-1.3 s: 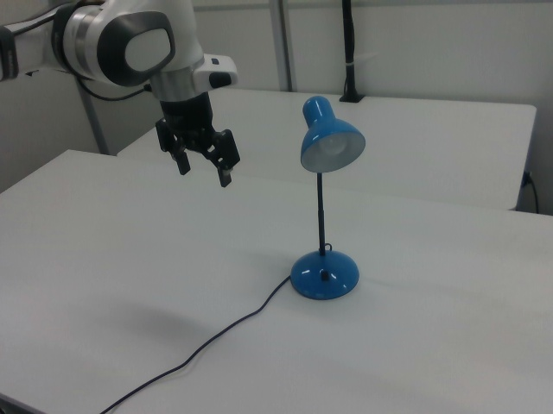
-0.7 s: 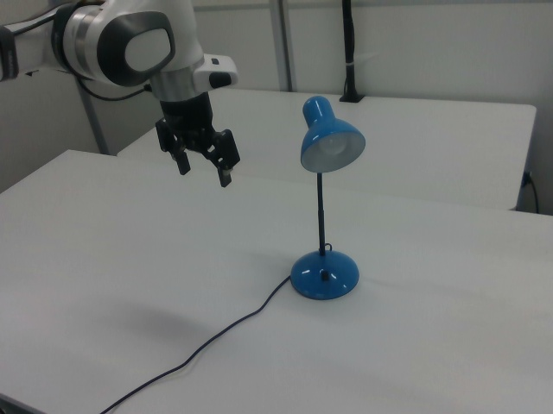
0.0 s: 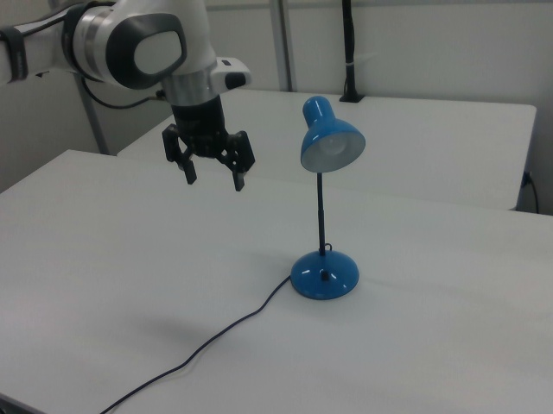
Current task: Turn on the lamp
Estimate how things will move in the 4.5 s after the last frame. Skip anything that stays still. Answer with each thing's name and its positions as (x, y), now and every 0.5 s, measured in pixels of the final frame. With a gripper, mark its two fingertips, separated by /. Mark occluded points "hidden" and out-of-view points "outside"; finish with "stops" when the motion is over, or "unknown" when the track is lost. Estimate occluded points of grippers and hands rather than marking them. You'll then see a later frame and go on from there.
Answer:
gripper: (239, 187)/(196, 181) (275, 215)/(225, 216) (300, 255)/(284, 255) (317, 271)/(316, 271) (332, 276)/(331, 276) (327, 272)/(327, 272) (327, 269)/(326, 269) (325, 270)/(324, 270) (286, 291)/(285, 290) (269, 263)/(236, 258)

